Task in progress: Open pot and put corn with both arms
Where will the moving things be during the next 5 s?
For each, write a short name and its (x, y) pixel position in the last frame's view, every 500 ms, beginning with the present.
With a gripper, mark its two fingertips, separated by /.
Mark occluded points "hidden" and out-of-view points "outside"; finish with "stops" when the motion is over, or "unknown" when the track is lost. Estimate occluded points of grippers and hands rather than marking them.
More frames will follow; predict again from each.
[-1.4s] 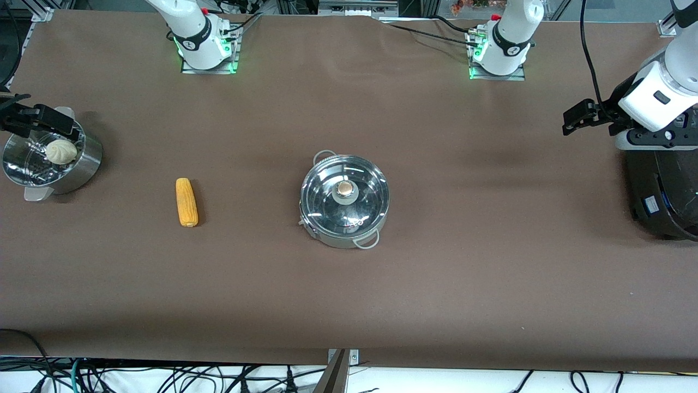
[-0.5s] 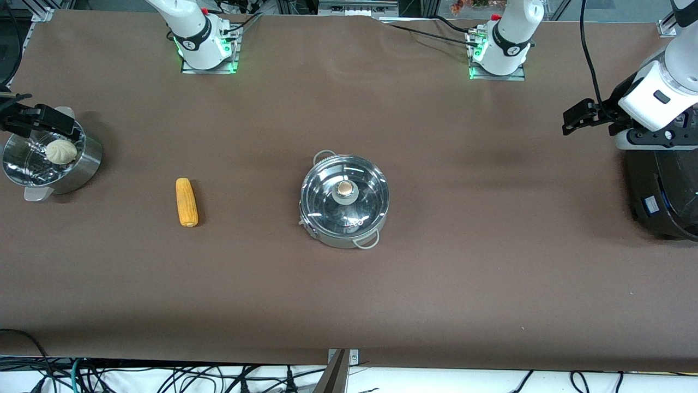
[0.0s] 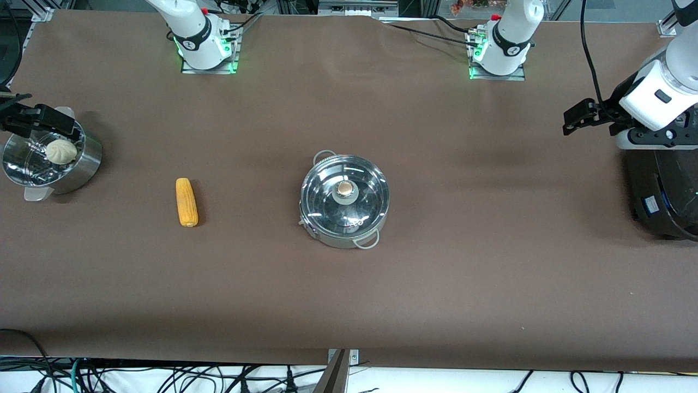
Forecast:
robot's left gripper: (566, 130)/(609, 131) (567, 131)/(610, 131) (568, 131)/(611, 131) (569, 131)/(612, 131) (549, 130)/(591, 133) (467, 128)/(509, 134) (387, 171)/(426, 172) (336, 181)/(370, 182) (328, 190)/(361, 192) stops
robot's right gripper: (31, 134)/(76, 137) (31, 134)/(76, 137) (31, 134)/(76, 137) (31, 134)/(76, 137) (32, 134)/(77, 137) (38, 142)/(81, 145) (66, 167)/(106, 169) (119, 207)/(154, 206) (141, 222)/(172, 217) (156, 221)/(185, 215) (163, 219)/(192, 212)

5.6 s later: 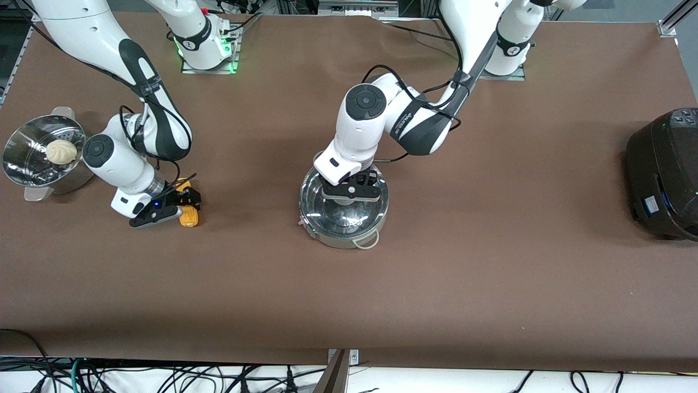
yellow corn cob: (187, 202) (187, 202) (187, 202) (184, 193) (179, 178) (208, 166) (277, 153) (322, 166) (336, 181) (341, 191) (343, 199)
glass pot lid with knob: (345, 195) (359, 186) (401, 168) (460, 165) (519, 176) (539, 197) (536, 205) (547, 207) (547, 210) stops
robot's left gripper: (335, 190)/(352, 192) (341, 182)/(359, 183) (386, 164)/(406, 162) (450, 153)/(472, 153) (521, 172)/(543, 176) (534, 192)/(555, 196) (532, 200)/(549, 207) (549, 201)/(563, 209) (546, 204)/(558, 214) (544, 204)/(559, 219) (543, 202)/(564, 222)
robot's right gripper: (167, 217)/(195, 208) (169, 215)/(197, 206) (175, 215)/(196, 208) (182, 215)/(194, 211) (174, 195)/(184, 192) (203, 180)/(212, 178) (269, 166)/(279, 167) (314, 177)/(324, 179) (327, 190)/(337, 191) (332, 199)/(342, 200) (337, 208)/(346, 208)

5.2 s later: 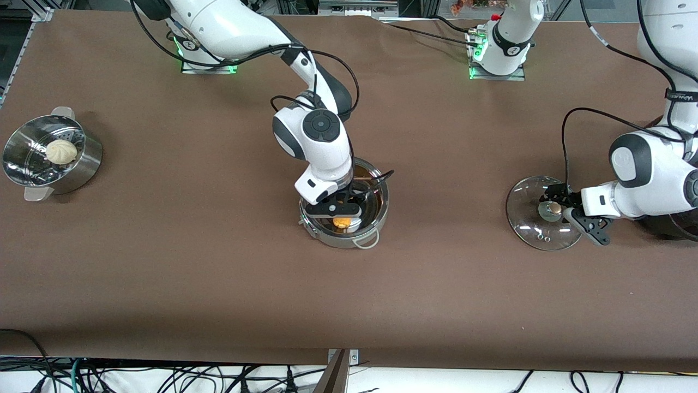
robot's left gripper: (543, 200)/(564, 219) (550, 191)/(580, 206) (566, 177)/(604, 188) (589, 139)/(632, 146) (602, 144)/(646, 148) (598, 144)/(643, 148) (599, 143)/(644, 147) stops
robot's right gripper: (338, 212)/(347, 212) (333, 213)/(351, 214) (328, 213)/(355, 213) (315, 204)/(348, 205) (281, 196)/(317, 197) (212, 207)/(252, 211) (128, 221)/(168, 225) (76, 201)/(117, 206) (48, 166)/(89, 172) (58, 142)/(97, 147) (60, 147)/(100, 151)

